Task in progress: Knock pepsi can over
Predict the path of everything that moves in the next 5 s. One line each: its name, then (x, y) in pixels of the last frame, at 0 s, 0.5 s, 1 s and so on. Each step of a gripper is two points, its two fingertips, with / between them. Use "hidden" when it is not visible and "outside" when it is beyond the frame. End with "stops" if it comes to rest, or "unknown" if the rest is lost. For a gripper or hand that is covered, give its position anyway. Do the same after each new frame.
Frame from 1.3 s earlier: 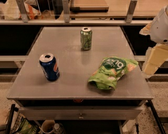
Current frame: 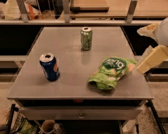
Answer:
green chip bag: (111, 72) (111, 72) (111, 72) (111, 72) (111, 72) (111, 72) (111, 72) (111, 72) (111, 72) (110, 71) (107, 71)
robot gripper: (136, 71)/(138, 31) (126, 74)/(129, 34) (120, 75)/(126, 35) (111, 77)/(120, 37) (89, 81)/(103, 41) (64, 82)/(80, 43) (55, 82)/(72, 43) (53, 81)/(71, 44) (48, 81)/(67, 47) (42, 82)/(63, 51) (40, 78)/(55, 55)

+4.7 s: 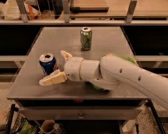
blue Pepsi can: (50, 67) (50, 67) (48, 61) (46, 52) (43, 43) (42, 40) (45, 41) (50, 44) (54, 48) (59, 54) (64, 59)
green chip bag: (109, 71) (107, 70) (106, 70) stops
robot gripper: (40, 83)/(61, 52) (39, 76)/(52, 56) (39, 68)/(47, 51) (38, 60)/(44, 41) (38, 52)/(41, 32) (40, 50)/(40, 33) (45, 51)/(43, 36) (51, 54)/(48, 40) (58, 57)/(54, 45) (63, 63)/(58, 51) (68, 68)/(62, 56)

